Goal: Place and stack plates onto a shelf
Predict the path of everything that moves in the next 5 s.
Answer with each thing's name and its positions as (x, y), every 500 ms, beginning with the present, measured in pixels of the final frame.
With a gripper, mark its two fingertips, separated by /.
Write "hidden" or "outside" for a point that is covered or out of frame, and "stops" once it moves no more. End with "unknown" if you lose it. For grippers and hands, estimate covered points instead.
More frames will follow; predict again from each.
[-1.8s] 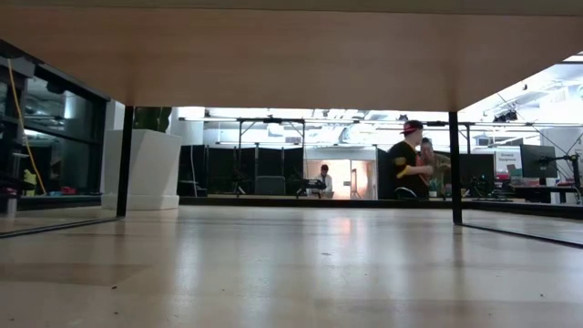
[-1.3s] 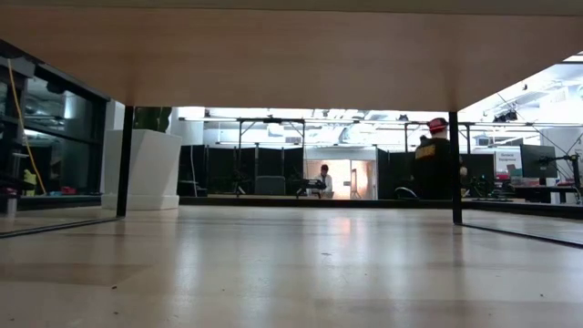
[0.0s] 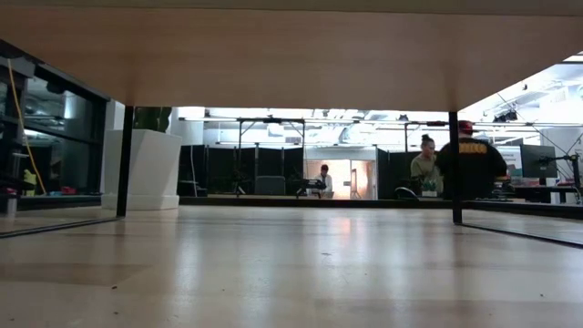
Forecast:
translucent orange plate: hidden hidden hidden hidden hidden (570, 220) (552, 219) (533, 218) (521, 217) (511, 215) (503, 214)
wooden shelf with black frame: (290, 60) (290, 60) (290, 60) (290, 60) (290, 60) (290, 60) (290, 60) (290, 60) (281, 62) (267, 66) (255, 69)
black robot gripper: outside outside outside outside outside outside (579, 221)/(567, 213) (558, 222)/(538, 212) (531, 222)/(504, 211) (510, 221)/(480, 210) (491, 220)/(459, 210)

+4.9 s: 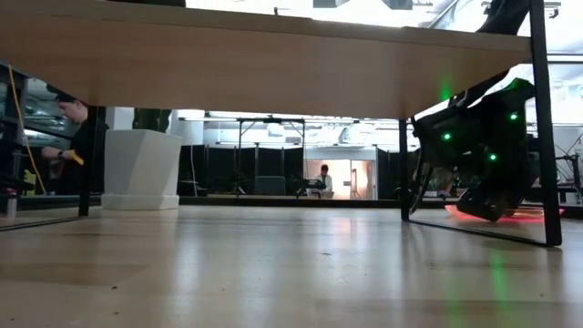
translucent orange plate: (504, 214) (499, 212) (425, 209) (400, 208) (400, 208) (400, 208) (400, 208) (400, 208) (397, 208) (386, 208) (382, 204)
black robot gripper: (494, 220)/(460, 210) (482, 218)/(453, 210) (435, 209)/(430, 205) (413, 180)/(408, 179) (442, 157)/(438, 154) (465, 189)/(453, 181) (462, 195)/(443, 183) (456, 205)/(435, 193) (435, 212)/(413, 201) (423, 211)/(416, 203) (418, 207)/(415, 198)

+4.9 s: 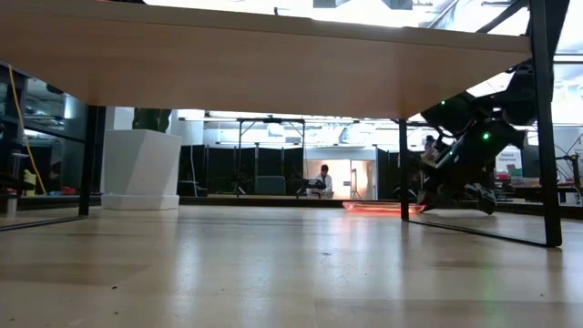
translucent orange plate: (383, 208) (374, 189) hidden hidden (237, 9) (192, 5) (170, 11) (166, 12) (166, 10) (157, 9) (146, 9)
black robot gripper: (420, 212)/(417, 204) (409, 184)/(406, 175) (390, 98)/(387, 92) (338, 57)/(335, 50) (281, 24)/(278, 18) (238, 16)/(235, 11) (232, 25)/(229, 19) (225, 25)/(222, 19) (220, 16)/(217, 12) (219, 21)/(215, 15) (219, 29)/(214, 21)

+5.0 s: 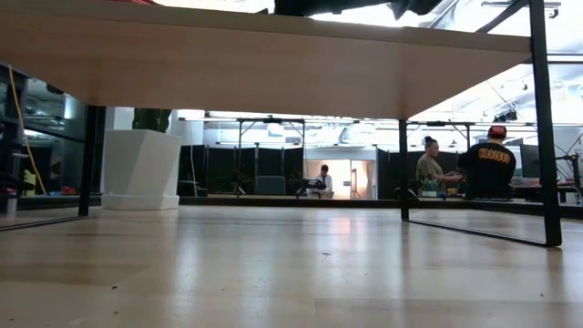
translucent orange plate: (146, 9) (132, 7) (128, 7) (128, 7) (128, 7) (128, 7) (128, 6) (128, 5) hidden hidden hidden
black robot gripper: (219, 29)/(214, 21) (178, 18)/(175, 11) outside outside outside outside outside outside outside outside outside

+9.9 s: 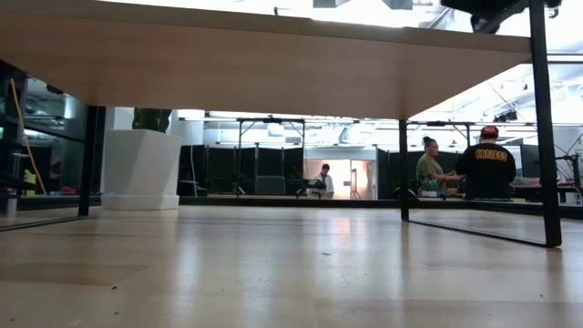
black robot gripper: outside outside outside (478, 119)/(473, 112) (469, 116)/(465, 110) (461, 112)/(458, 108) stops

